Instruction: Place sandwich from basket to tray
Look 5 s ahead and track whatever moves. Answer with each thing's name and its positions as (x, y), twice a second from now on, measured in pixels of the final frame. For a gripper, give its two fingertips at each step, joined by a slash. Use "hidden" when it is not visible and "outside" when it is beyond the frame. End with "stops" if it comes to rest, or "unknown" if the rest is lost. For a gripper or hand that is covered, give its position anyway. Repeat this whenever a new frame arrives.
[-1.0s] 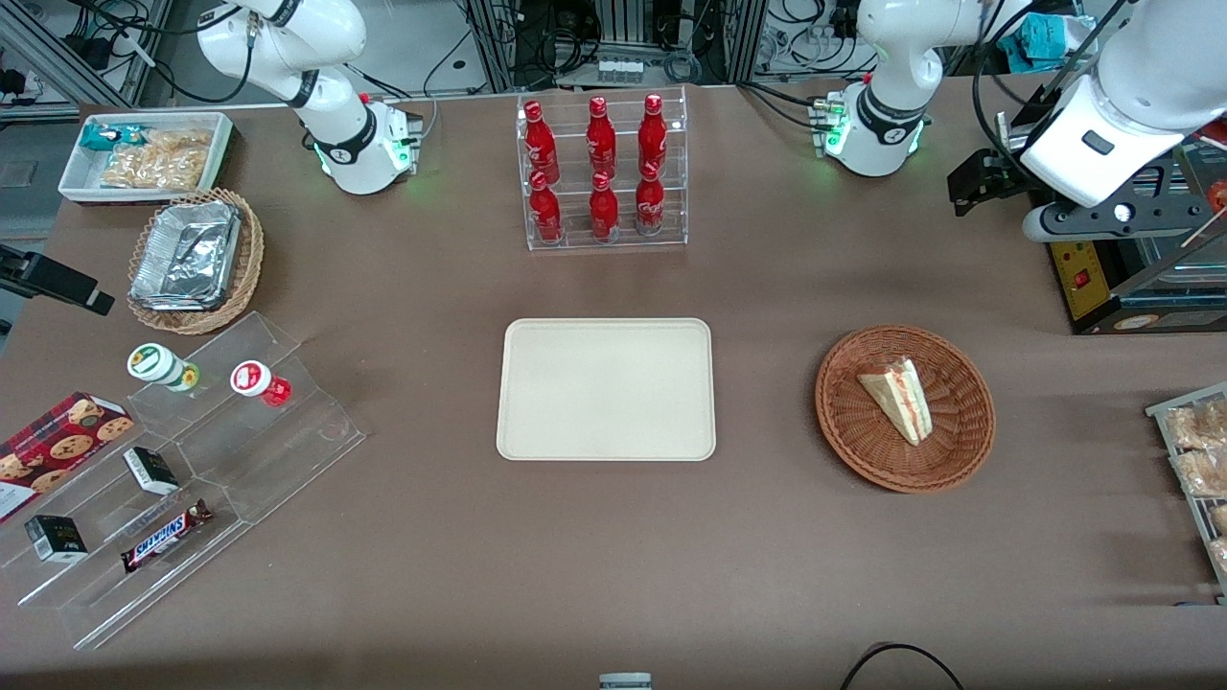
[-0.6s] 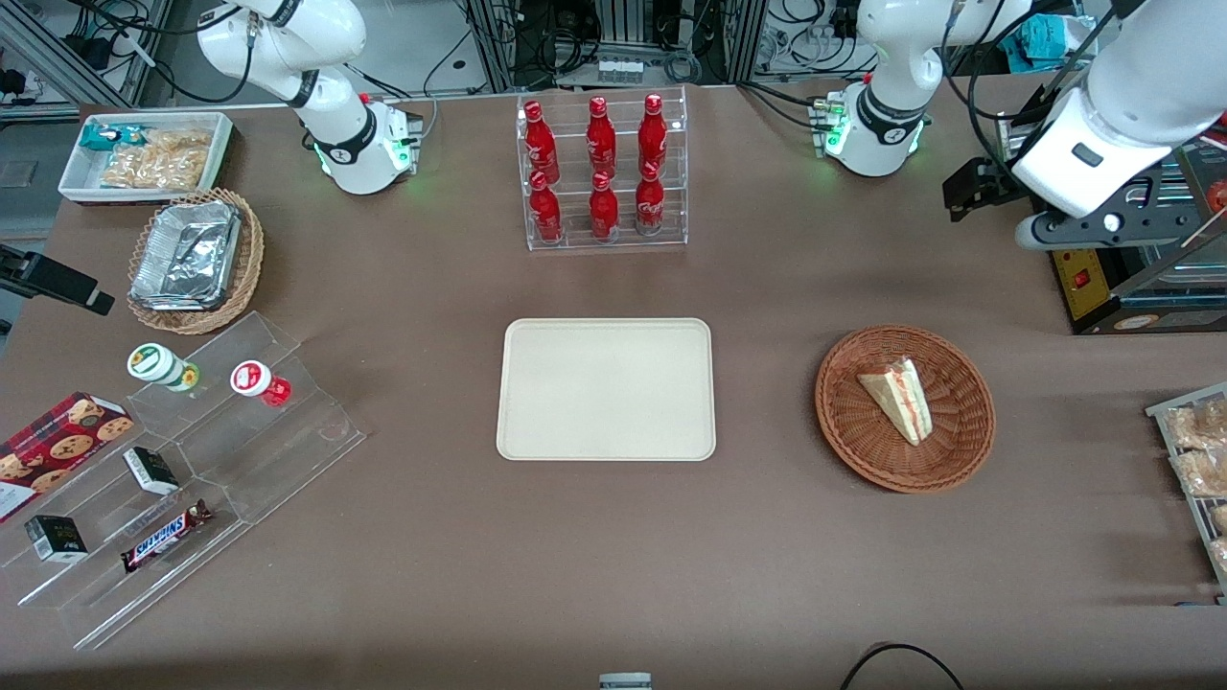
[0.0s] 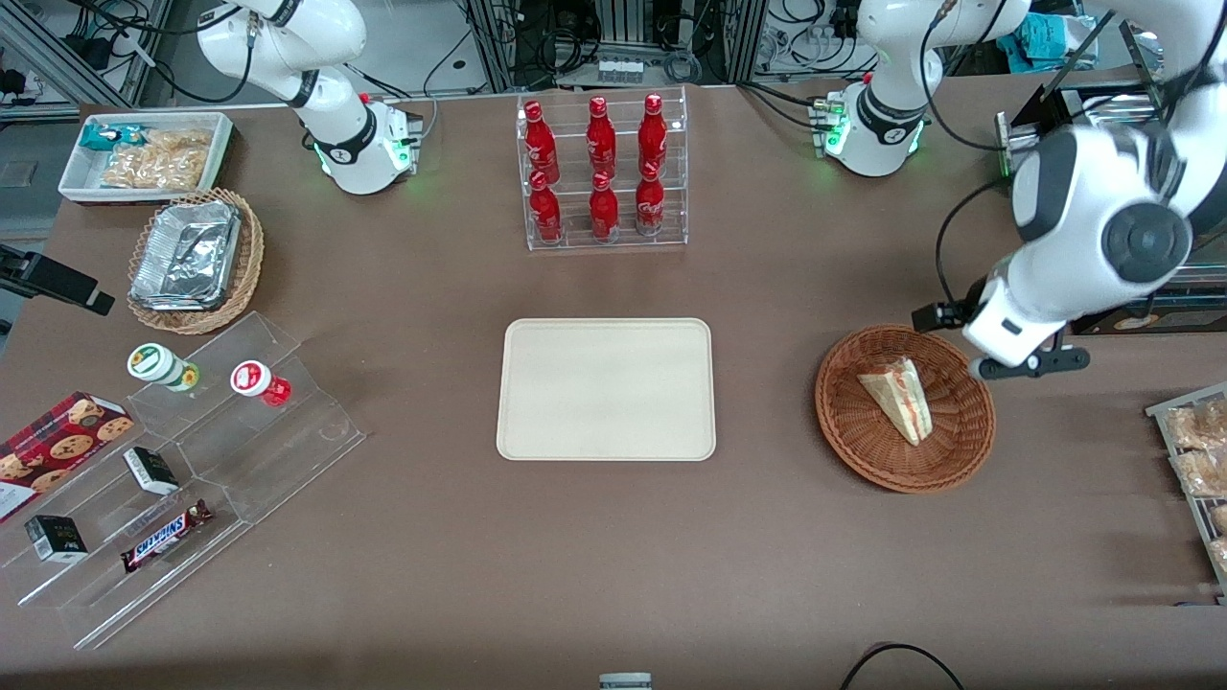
wrapped triangular sandwich: (897, 399) (897, 399) (897, 399) (897, 399) hidden hidden hidden hidden hidden (623, 380) (623, 380)
gripper: (923, 328)/(984, 319) (921, 386)/(967, 363) (905, 407)/(947, 380) (881, 416)/(921, 390) (884, 411)/(906, 401) (810, 379)/(819, 379) (676, 328)/(685, 330) (636, 370)/(645, 370) (613, 381)/(635, 381) (667, 391)/(727, 387) (853, 283)/(930, 290)

